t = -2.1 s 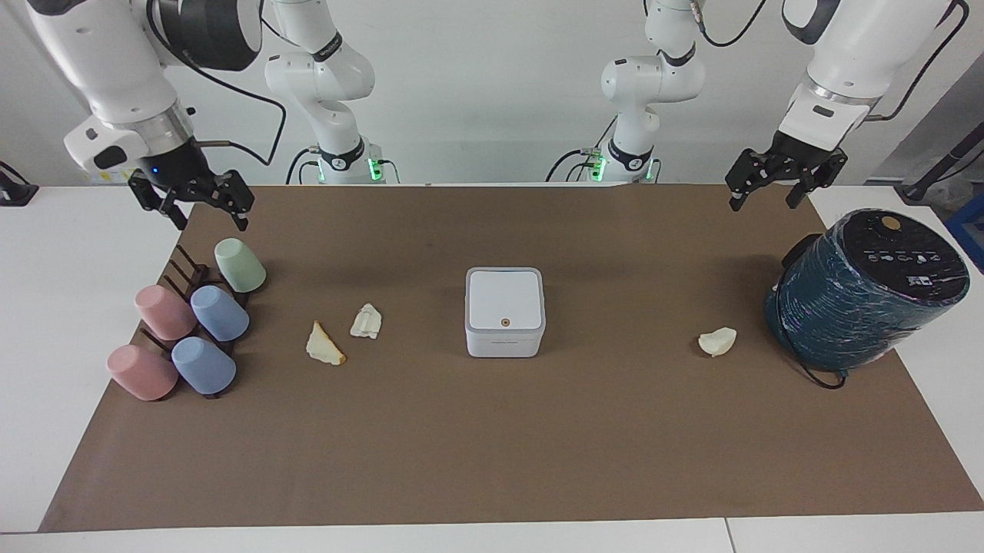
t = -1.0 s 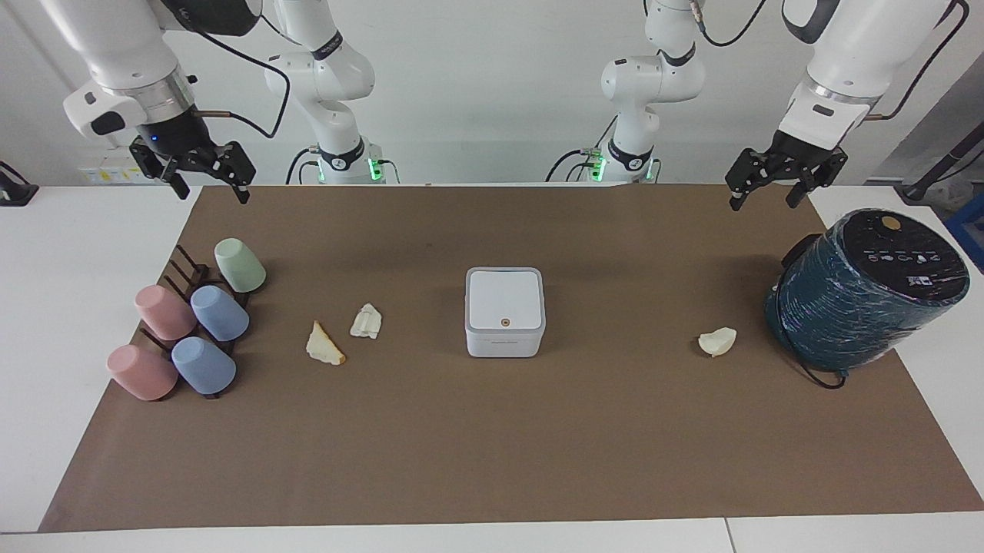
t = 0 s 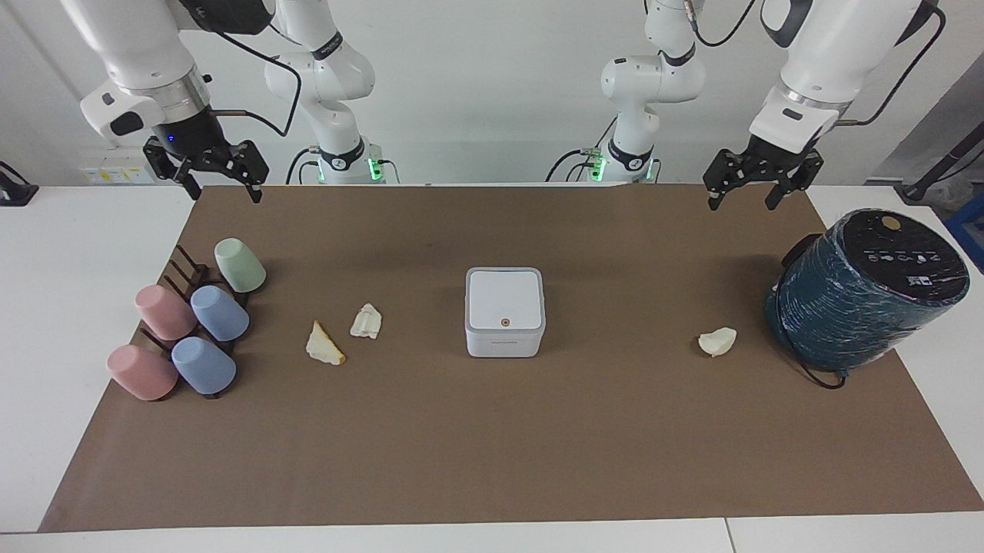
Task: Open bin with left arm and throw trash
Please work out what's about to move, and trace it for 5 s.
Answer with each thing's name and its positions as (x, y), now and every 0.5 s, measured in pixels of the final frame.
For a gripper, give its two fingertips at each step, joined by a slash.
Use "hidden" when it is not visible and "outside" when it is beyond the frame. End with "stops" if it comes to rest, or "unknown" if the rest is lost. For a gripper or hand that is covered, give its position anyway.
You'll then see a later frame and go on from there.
triangular cream paper scrap: (324, 346) (324, 346) (324, 346) (324, 346) (324, 346) (324, 346) (325, 346) (326, 346) (325, 339) (323, 318) (376, 299)
robot's left gripper: (717, 206)/(770, 205) (629, 213)/(680, 212) (558, 255)/(598, 256) (543, 288)/(547, 288) (512, 306)/(512, 306) (500, 319)/(501, 319) (497, 321)/(498, 321) (497, 323)/(498, 323) (497, 323)/(498, 323) (537, 297)/(537, 297) (628, 313)/(628, 313)
robot's right gripper: (199, 196)/(255, 199) (202, 197)/(259, 198) (215, 233)/(271, 231) (248, 294)/(300, 285) (289, 345)/(334, 331) (291, 346)/(335, 332) (304, 346)/(331, 337) (312, 345)/(325, 340) (309, 334)/(317, 332) (302, 309)/(310, 307) (368, 287)/(376, 286)

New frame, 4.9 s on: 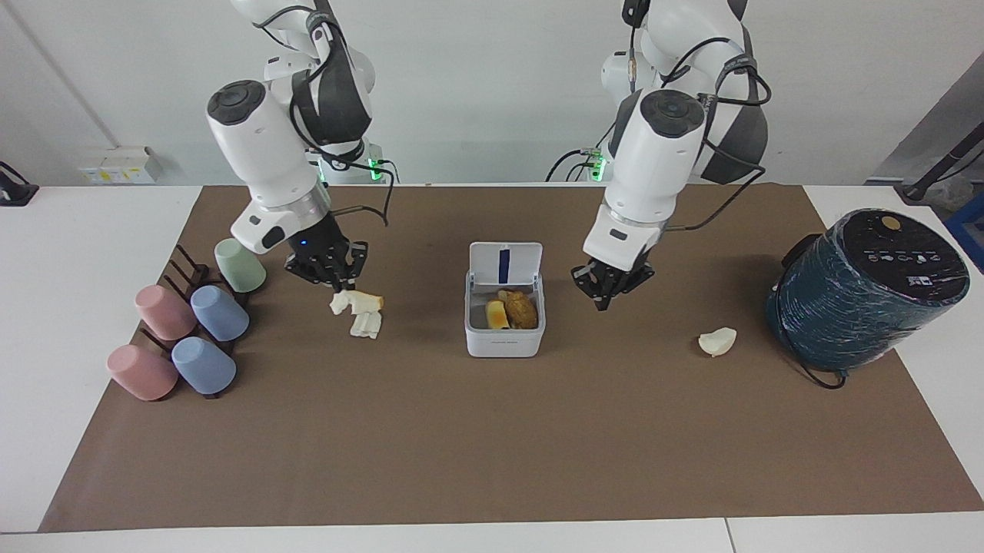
triangular cream paper scrap: (355, 301) (450, 291) (496, 301) (510, 299) (502, 312) stops
rounded cream paper wad: (716, 341) (716, 341) (716, 341) (716, 341) (716, 341) (716, 342) (697, 340) (610, 316) (532, 299) (515, 309) (509, 312)
robot's left gripper: (605, 308)/(606, 308) (702, 336)/(726, 336) (704, 344)/(749, 348) (696, 343)/(737, 353) (705, 340)/(744, 352) (712, 345)/(728, 350) (713, 345)/(719, 347) (604, 313)/(609, 314) (521, 293)/(525, 293) (497, 288)/(527, 291) (523, 284)/(568, 285)
robot's right gripper: (347, 292)/(355, 291) (440, 280)/(448, 279) (479, 295)/(487, 293) (494, 293)/(501, 291) (480, 296)/(512, 287) (465, 296)/(511, 283) (376, 307)/(426, 299) (341, 323)/(386, 320) (344, 320)/(379, 318) (353, 319)/(376, 318) (365, 321)/(366, 321)

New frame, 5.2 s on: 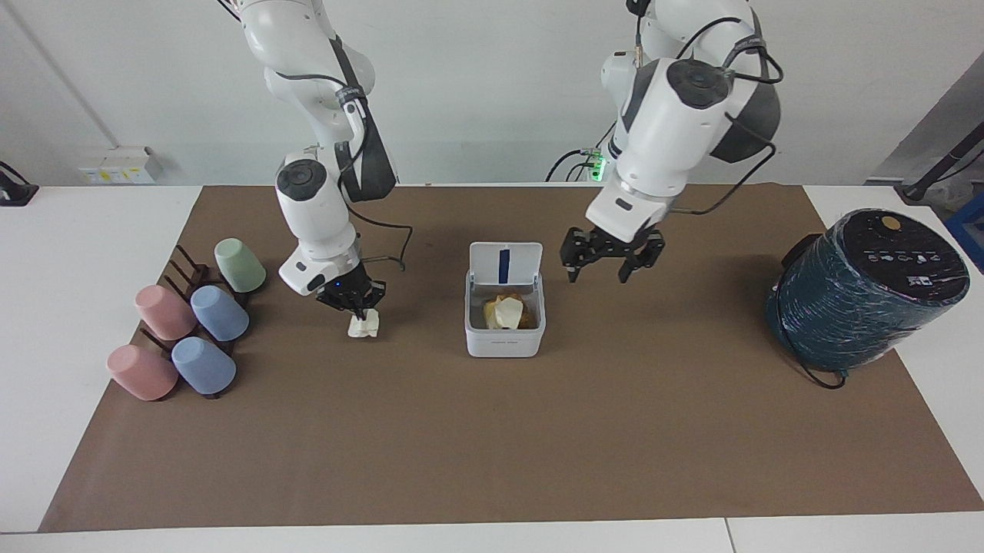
crumpled white paper scrap: (363, 321) (383, 298) (461, 294) (501, 297) (506, 301) stops
robot's left gripper: (573, 278)/(619, 279) (702, 239)/(751, 243) (732, 206)/(783, 210) (722, 209)/(773, 214) (724, 209)/(778, 214) (728, 216)/(784, 220) stops
robot's right gripper: (362, 318)/(363, 318) (378, 292)/(379, 292) (472, 279)/(473, 279) (503, 289)/(504, 289) (503, 296)/(509, 295) (487, 295)/(528, 291) (415, 290)/(467, 288) (296, 272)/(352, 272) (209, 218)/(267, 221) (190, 192)/(247, 195) (205, 190)/(262, 192)

